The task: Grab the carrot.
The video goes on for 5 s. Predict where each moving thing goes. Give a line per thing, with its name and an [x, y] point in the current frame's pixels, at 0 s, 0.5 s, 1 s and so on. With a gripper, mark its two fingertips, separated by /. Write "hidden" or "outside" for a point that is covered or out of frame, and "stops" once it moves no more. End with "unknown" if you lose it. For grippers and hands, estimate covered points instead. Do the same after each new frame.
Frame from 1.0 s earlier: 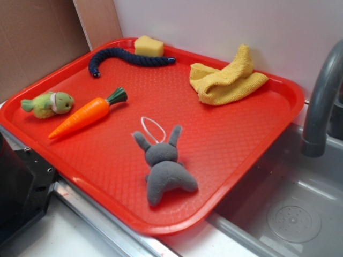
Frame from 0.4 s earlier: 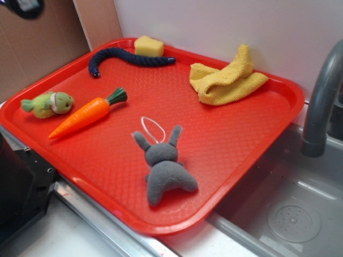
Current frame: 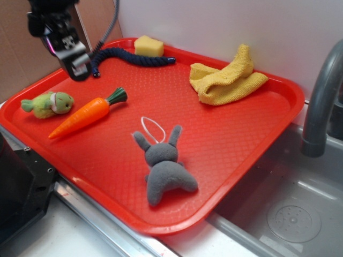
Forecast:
orange toy carrot: [89, 114] [89, 114] [92, 115] [100, 118] [101, 114] [104, 109] [108, 106] [114, 105] [184, 70] stops
robot's right gripper: [64, 52]/[82, 68] [73, 88]/[89, 110] [74, 133]/[87, 152] [79, 101]/[85, 110] [107, 30]/[113, 35] [91, 60]/[93, 81] [88, 86]/[86, 111] [107, 105]/[107, 129] [107, 120]/[108, 145] [98, 51]/[106, 73] [96, 49]/[105, 70]

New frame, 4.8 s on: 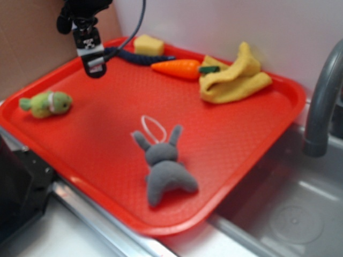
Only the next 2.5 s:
robot's right gripper: [96, 49]/[104, 70] [121, 49]/[121, 72] [154, 39]/[151, 64] [168, 52]/[171, 73] [177, 58]/[176, 79] [177, 68]/[171, 85]

